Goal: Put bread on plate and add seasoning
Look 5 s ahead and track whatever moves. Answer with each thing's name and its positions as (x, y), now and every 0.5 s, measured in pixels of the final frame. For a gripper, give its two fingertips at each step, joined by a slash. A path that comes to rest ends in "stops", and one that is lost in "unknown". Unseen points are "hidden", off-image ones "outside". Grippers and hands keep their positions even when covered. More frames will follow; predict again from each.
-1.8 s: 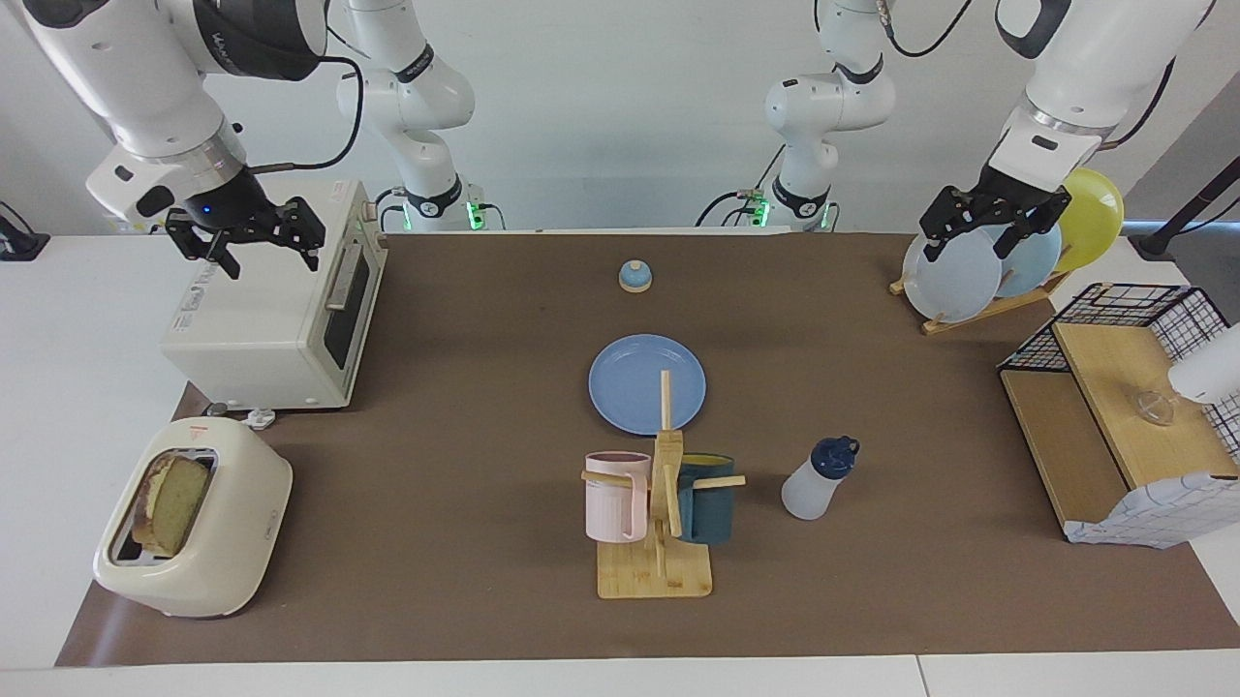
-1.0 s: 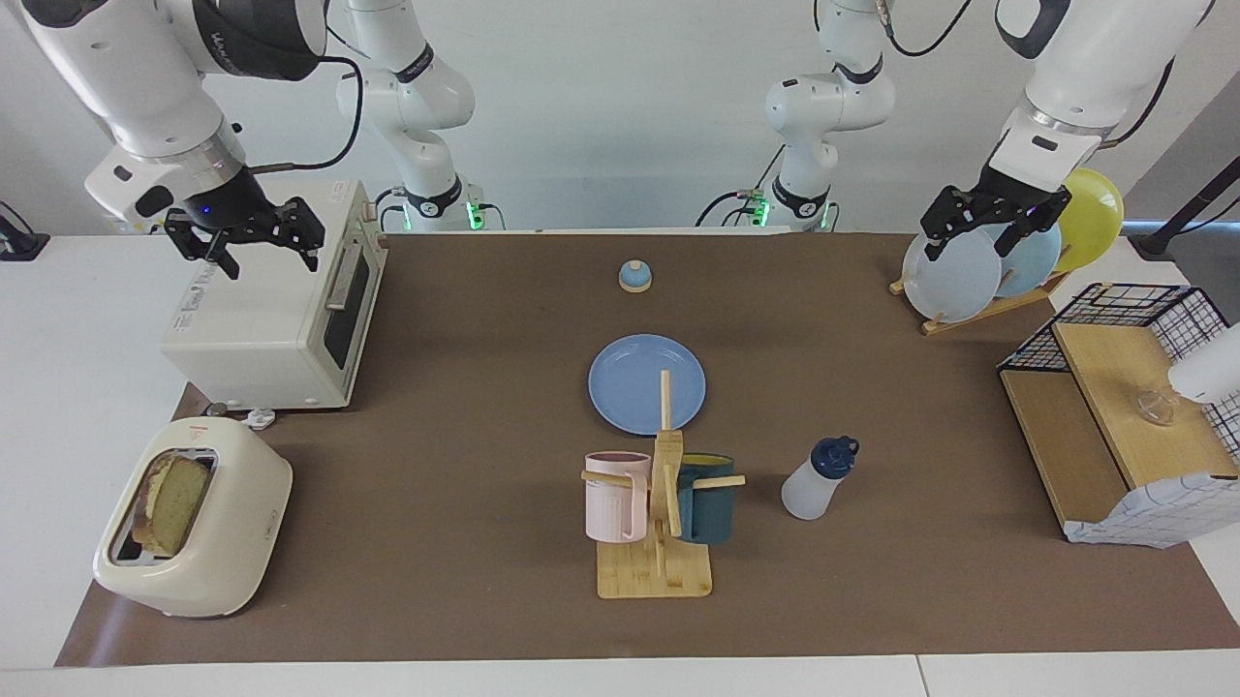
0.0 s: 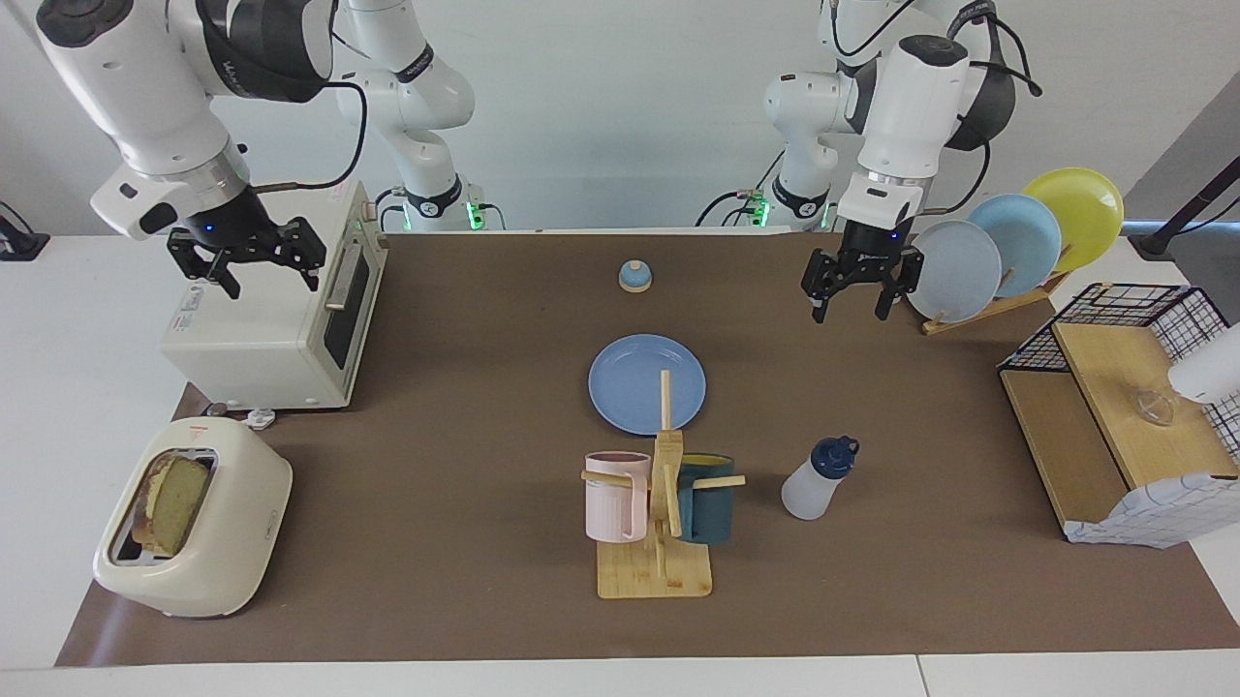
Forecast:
slice of bread: (170, 509) (170, 509) (170, 509) (170, 509) (170, 509) (170, 509) (172, 509) (168, 505) (240, 450) (358, 406) (503, 373)
robot's left gripper: (824, 319)/(882, 315) (799, 347)/(854, 347) (786, 373)/(839, 375) (778, 391)/(830, 394) (776, 398)/(828, 401) (773, 414)/(824, 417) (781, 424)/(833, 427) (785, 443)/(839, 445) (793, 456)/(848, 456) (795, 467)/(850, 467) (793, 473)/(849, 468)
robot's right gripper: (239, 294)/(312, 287) (196, 333)/(281, 330) (160, 418)/(248, 416) (126, 449)/(206, 447) (131, 463)/(202, 461) (142, 475)/(201, 475) (159, 478)/(178, 478) (147, 473)/(154, 473) (176, 419)/(184, 418) (359, 362)/(366, 361) (495, 338)/(501, 336)

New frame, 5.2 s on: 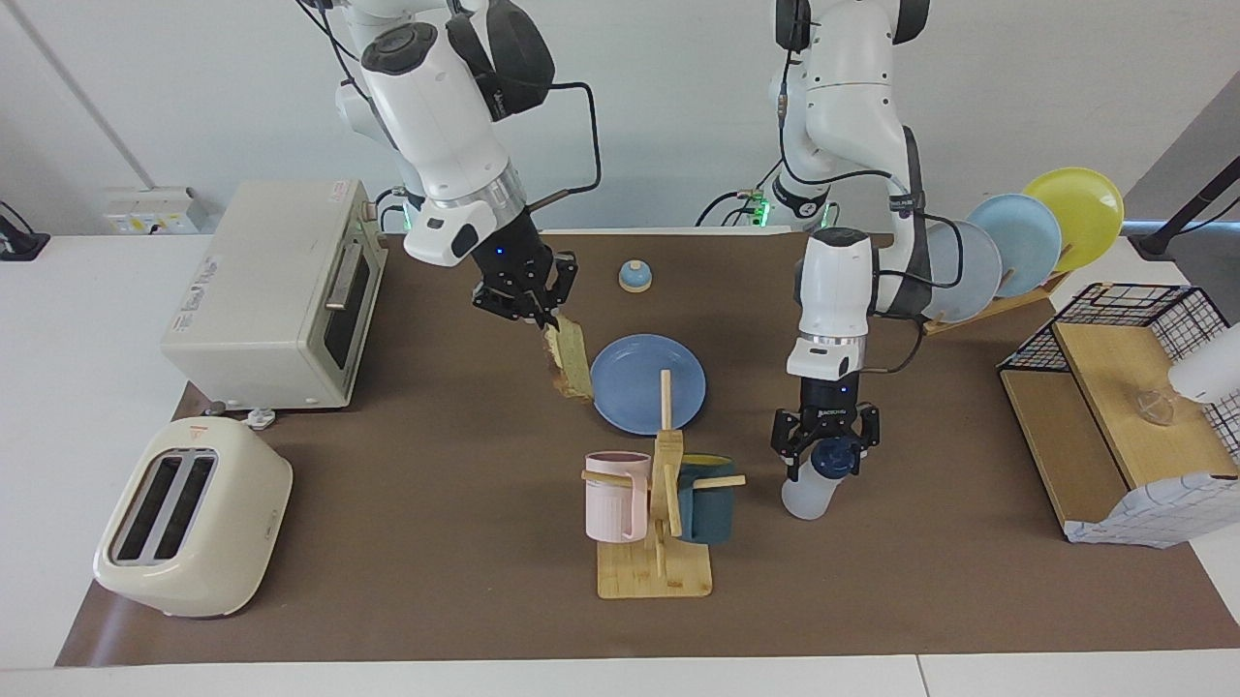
slice of bread: (568, 358) (624, 361) (653, 368) (657, 370) (655, 370) (646, 372) (639, 372) (630, 375) stops
squeeze bottle with blue cap: (816, 480) (816, 480) (816, 480) (816, 480) (816, 481) (820, 485) (831, 485) (849, 478) (867, 453) (867, 416) (842, 340)
robot's left gripper: (797, 478)/(852, 472) (797, 486)/(852, 479) (796, 486)/(851, 480) (796, 487)/(849, 481) (803, 491)/(841, 486) (812, 492)/(839, 490) (823, 494)/(847, 491) (848, 486)/(872, 483) (859, 464)/(884, 461) (863, 404)/(890, 404) (832, 342)/(861, 346)
robot's right gripper: (546, 332)/(551, 330) (612, 334)/(616, 333) (646, 348)/(650, 347) (652, 346)/(656, 344) (641, 346)/(645, 345) (621, 352)/(630, 349) (612, 352)/(627, 347) (584, 356)/(635, 339) (571, 366)/(623, 348) (576, 350)/(616, 338) (588, 307)/(627, 297)

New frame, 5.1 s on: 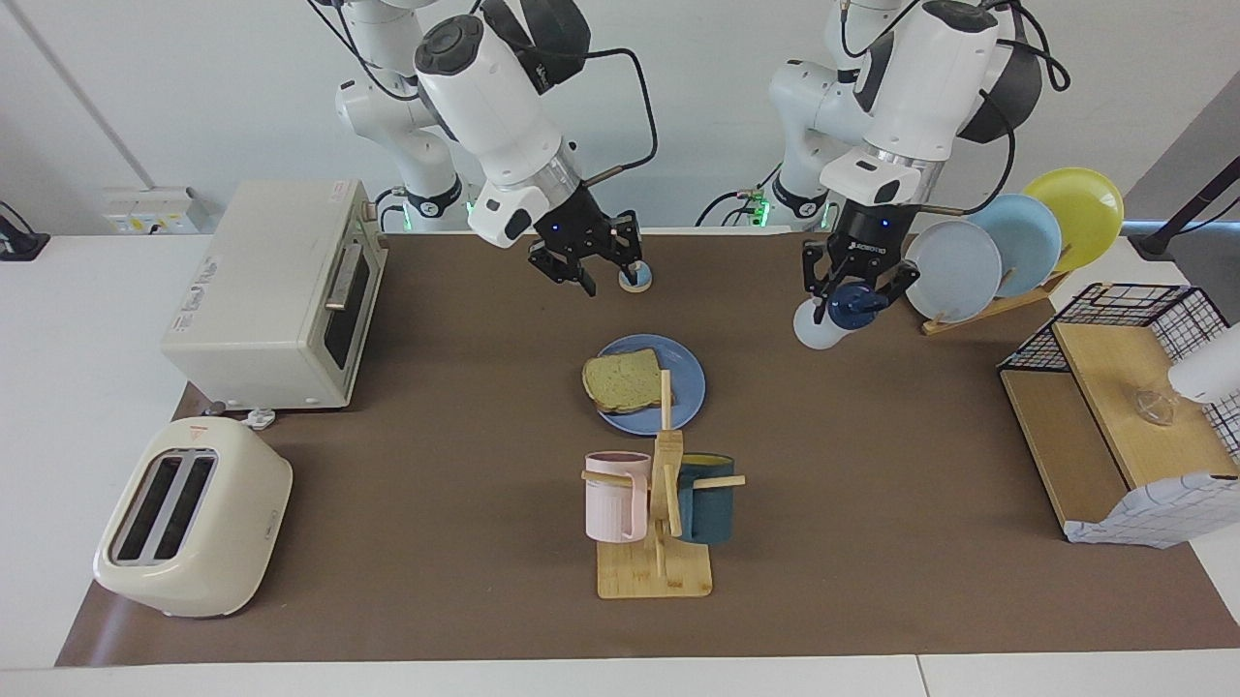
squeeze bottle with blue cap: (835, 318) (794, 263) (771, 224) (769, 205) stops
robot's left gripper: (823, 324)/(852, 330) (783, 266)/(807, 279) (758, 223)/(776, 238) (757, 201)/(770, 219) stops
robot's right gripper: (595, 294)/(633, 283) (619, 247)/(659, 237) (676, 229)/(711, 220) (725, 206)/(760, 196) (731, 203)/(763, 194) (722, 189)/(754, 180) (723, 184)/(752, 175) (727, 183)/(750, 176) (728, 181)/(750, 175) (732, 180)/(746, 176) (737, 179)/(740, 178)

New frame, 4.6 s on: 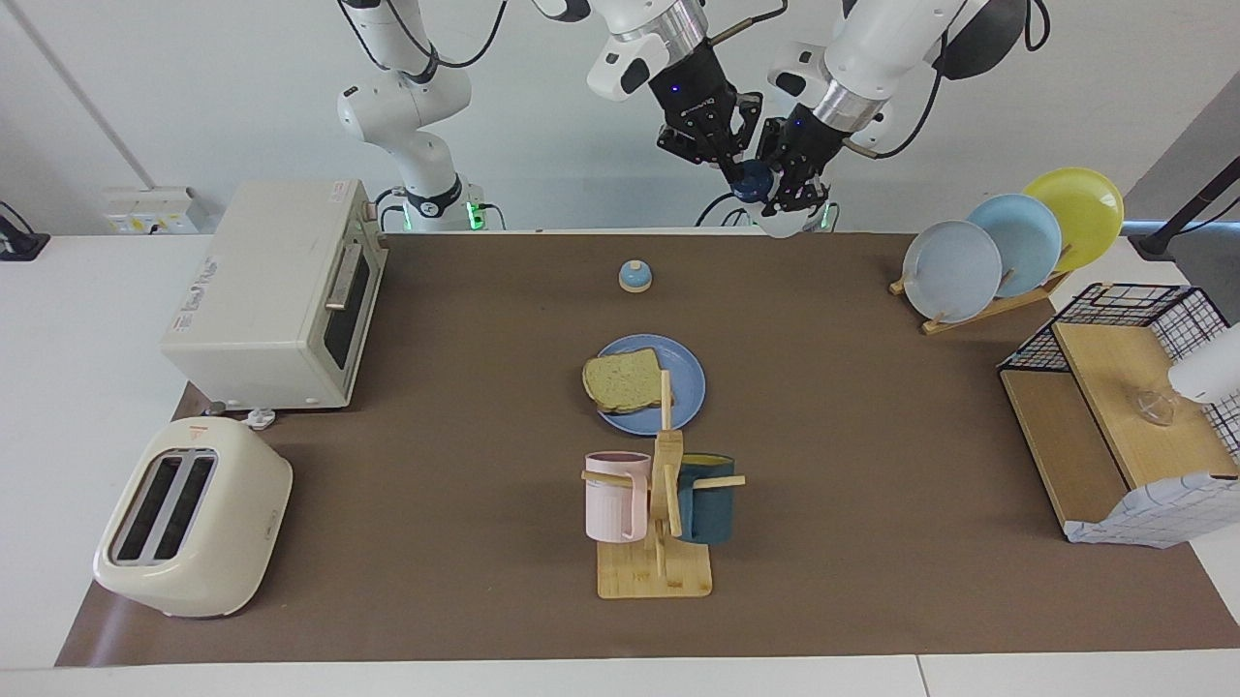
squeeze bottle with blue cap: (771, 197) (771, 197) (771, 197) (771, 196) (771, 196) (770, 197) (760, 206) (755, 219) (751, 235) (747, 266) (734, 289)
robot's left gripper: (760, 195)/(770, 214) (759, 194)/(769, 213) (758, 194)/(768, 213) (758, 194)/(767, 212) (758, 194)/(767, 212) (757, 194)/(767, 211) (748, 204)/(758, 220) (741, 223)/(751, 238) (756, 241)/(768, 256) (734, 275)/(745, 288) (726, 292)/(735, 305)
robot's right gripper: (736, 179)/(741, 178) (737, 179)/(740, 178) (733, 183)/(736, 182) (725, 190)/(728, 189) (692, 210)/(727, 199) (527, 289)/(593, 270) (352, 300)/(424, 296) (294, 288)/(367, 289) (282, 275)/(353, 275) (267, 275)/(337, 278) (267, 275)/(336, 278)

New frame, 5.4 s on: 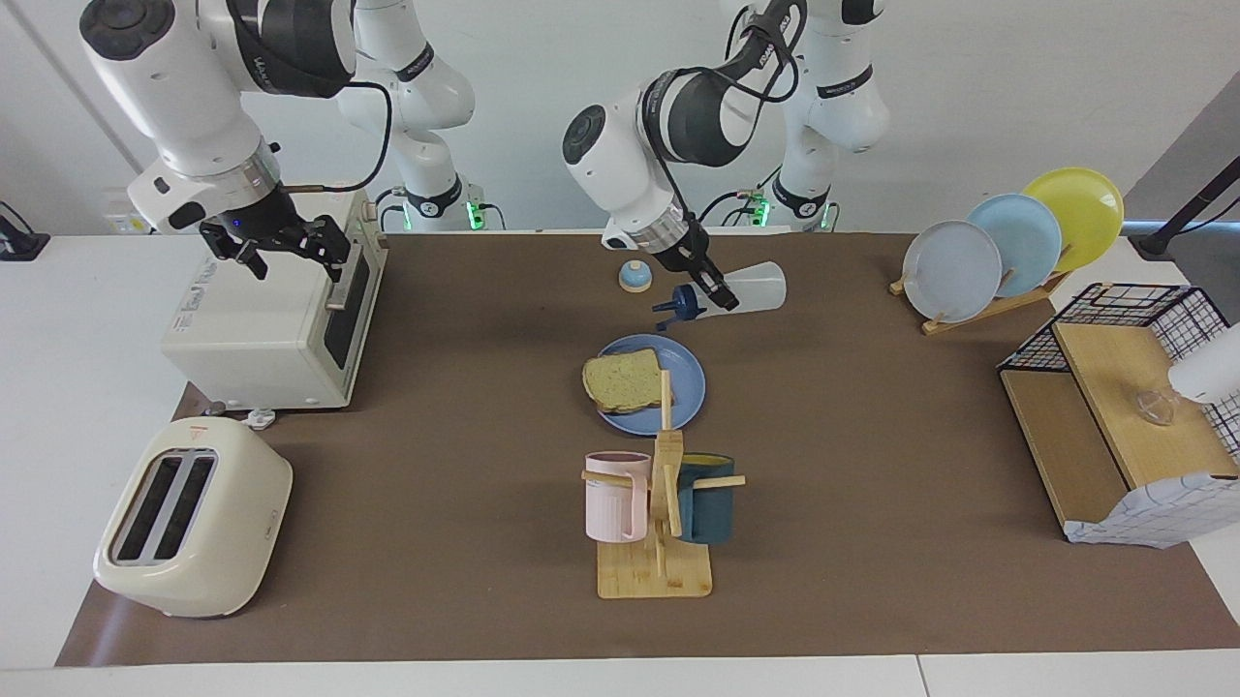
squeeze bottle with blue cap: (732, 292) (728, 307) (730, 315) (737, 331) (757, 344) (744, 336) (714, 314) (715, 321) (724, 338) (702, 320) (724, 335)
robot's left gripper: (722, 302)/(730, 313) (725, 313)/(731, 323) (727, 318)/(732, 328) (731, 335)/(734, 346) (755, 346)/(759, 356) (729, 334)/(732, 343) (697, 308)/(698, 317) (757, 352)/(762, 362) (727, 343)/(730, 353) (694, 319)/(697, 328) (732, 346)/(738, 356)

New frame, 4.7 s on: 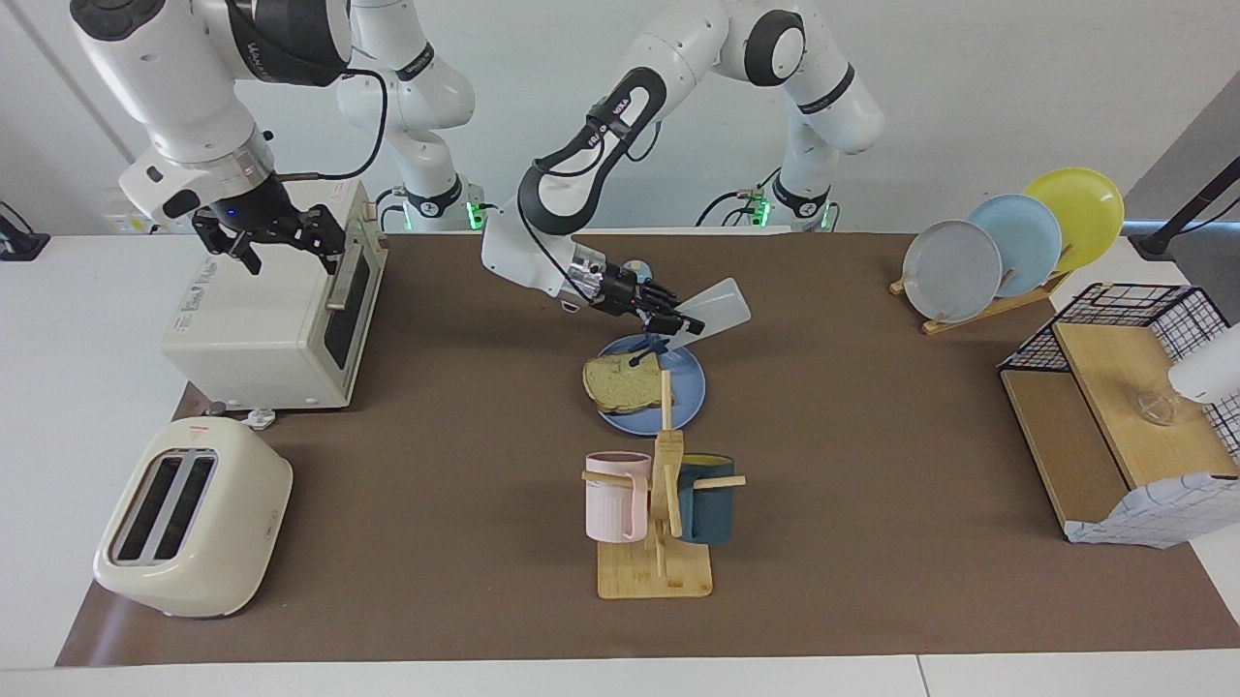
squeeze bottle with blue cap: (701, 318) (744, 349) (786, 363) (821, 355) (888, 325) (916, 321) (919, 344) (890, 370) (863, 396) (841, 428) (833, 443)
robot's left gripper: (707, 325)/(710, 334) (750, 361)/(757, 370) (783, 368)/(794, 376) (830, 356)/(848, 362) (892, 320)/(918, 324) (902, 329)/(930, 330) (901, 367)/(926, 366) (882, 380)/(905, 380) (854, 406)/(875, 407) (833, 437)/(854, 438) (824, 456)/(845, 457)

